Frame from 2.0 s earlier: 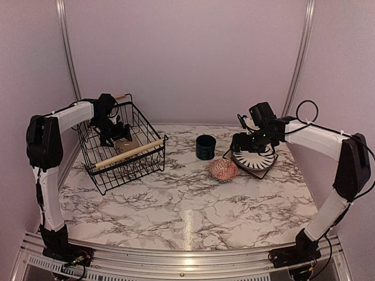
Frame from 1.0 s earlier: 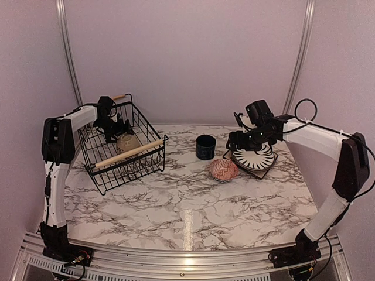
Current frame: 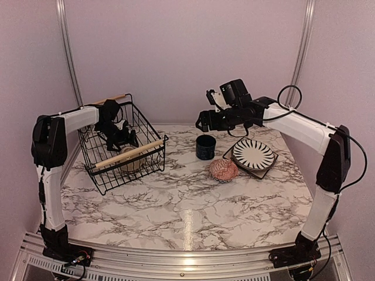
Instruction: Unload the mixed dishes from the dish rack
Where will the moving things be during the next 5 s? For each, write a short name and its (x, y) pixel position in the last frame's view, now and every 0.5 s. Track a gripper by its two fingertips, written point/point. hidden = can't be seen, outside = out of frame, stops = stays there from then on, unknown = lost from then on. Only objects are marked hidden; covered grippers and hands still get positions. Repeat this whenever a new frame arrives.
beige ceramic bowl: (131, 159) (131, 159) (129, 160) (128, 162) (128, 162) (128, 162) (130, 163) (135, 166) stops
robot's left gripper: (121, 151)/(137, 146) (120, 153)/(136, 148) (122, 155)/(136, 150) (115, 157)/(133, 152) (105, 147)/(124, 143) (108, 153)/(122, 149) (124, 160)/(137, 156) (142, 164)/(156, 159) (121, 132)/(136, 122) (119, 151)/(134, 142) (118, 155)/(132, 146)
robot's right gripper: (197, 126)/(214, 125) (198, 133)/(215, 132) (197, 133)/(214, 132) (166, 131)/(181, 133) (153, 147)/(162, 154) (153, 144)/(157, 148) (160, 142)/(162, 145) (173, 143)/(175, 146) (180, 147)/(180, 147) (179, 149)/(187, 154) (167, 142)/(175, 151)

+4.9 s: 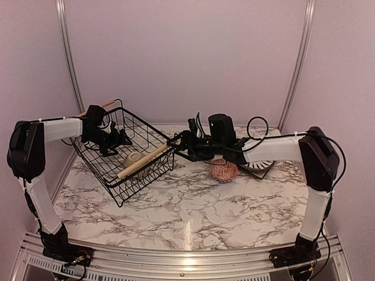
beige ceramic bowl: (137, 165) (137, 165) (138, 166) (148, 166) (149, 166) (150, 166) (152, 166) (155, 165) (158, 163) (159, 162) (162, 161)
black wire dish rack with wooden handles: (123, 152) (123, 152) (123, 152) (129, 153) stops
robot's left gripper: (118, 153)/(132, 144) (122, 159)/(136, 151) (126, 160)/(140, 152) (130, 164)/(143, 154) (135, 169)/(149, 159) (139, 169)/(151, 158) (142, 169)/(151, 156) (144, 166)/(150, 153) (148, 158)/(151, 145) (152, 158)/(154, 147) (162, 155)/(162, 146)
robot's right gripper: (168, 143)/(175, 151) (161, 135)/(168, 145) (161, 137)/(162, 140) (177, 137)/(178, 140) stops

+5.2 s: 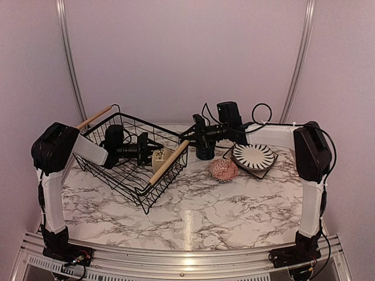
beige ceramic bowl: (163, 161) (165, 161) (163, 161) (147, 151) (131, 133) (125, 119) (161, 129) (206, 167) (222, 166) stops
black wire dish rack with wooden handles: (131, 155) (132, 155) (131, 155) (126, 156) (122, 155) (118, 153) stops
robot's left gripper: (162, 156)/(163, 148) (164, 154)/(164, 149) (167, 152)/(167, 151) (150, 141)/(151, 140) (130, 118)/(131, 117) (131, 108)/(132, 107) (172, 124)/(173, 124) (206, 176)/(207, 178) (232, 164)/(233, 165) (232, 170)/(233, 171) (229, 173)/(230, 174)
robot's right gripper: (180, 138)/(181, 141) (181, 139)/(182, 142) (181, 140)/(182, 143) (174, 142)/(175, 145) (164, 137)/(166, 140) (162, 129)/(174, 139) (225, 106)/(241, 115) (259, 98)/(275, 108) (268, 97)/(284, 106) (273, 103)/(289, 112) (274, 103)/(290, 111)

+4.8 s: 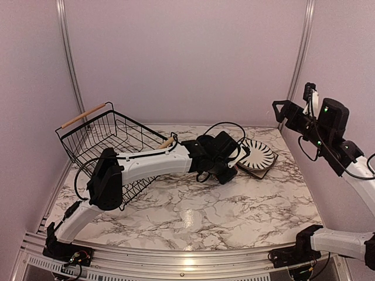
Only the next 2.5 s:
robot's left gripper: (230, 172)/(231, 173) (230, 174)/(231, 175) (231, 165)/(236, 171) (209, 114)/(227, 126) (139, 79)/(164, 84) (83, 71)/(108, 67)
robot's right gripper: (274, 103)/(291, 111) (272, 106)/(288, 114) (271, 106)/(288, 114) (274, 99)/(293, 107) (277, 93)/(298, 97) (285, 85)/(305, 87)

